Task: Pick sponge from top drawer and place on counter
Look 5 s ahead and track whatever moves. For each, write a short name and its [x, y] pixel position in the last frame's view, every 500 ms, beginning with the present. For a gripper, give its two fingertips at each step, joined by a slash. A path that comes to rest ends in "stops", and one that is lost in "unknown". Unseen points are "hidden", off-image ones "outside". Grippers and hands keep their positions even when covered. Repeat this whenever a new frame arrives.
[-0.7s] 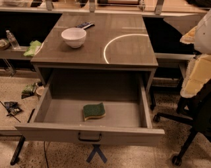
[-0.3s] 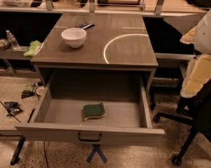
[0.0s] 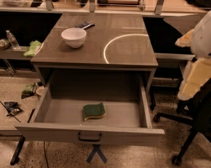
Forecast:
green and yellow sponge: [94, 112] [94, 112] [94, 112] [94, 112] [94, 112] [94, 112] [94, 112] [94, 112] [94, 111] [96, 105] [102, 94]
robot gripper with yellow fingers: [176, 43]/[182, 99] [151, 60]/[162, 110] [141, 67]/[154, 113] [134, 70]/[146, 114] [116, 77]/[126, 116] [101, 82]/[110, 118] [90, 86]/[100, 119] [87, 93]/[97, 122] [86, 98]/[94, 120] [89, 97]/[94, 112] [95, 85]/[100, 101]

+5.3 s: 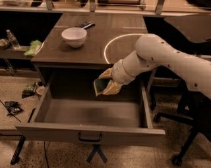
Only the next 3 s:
green and yellow sponge: [106, 86] [108, 71] [109, 55] [111, 39] [116, 31] [118, 37] [120, 44]
robot gripper with yellow fingers: [99, 77]/[104, 94] [100, 61]/[104, 78] [101, 45]/[105, 62] [103, 30]/[107, 47] [109, 22]/[112, 37] [117, 15]/[118, 42] [124, 9]/[123, 47]

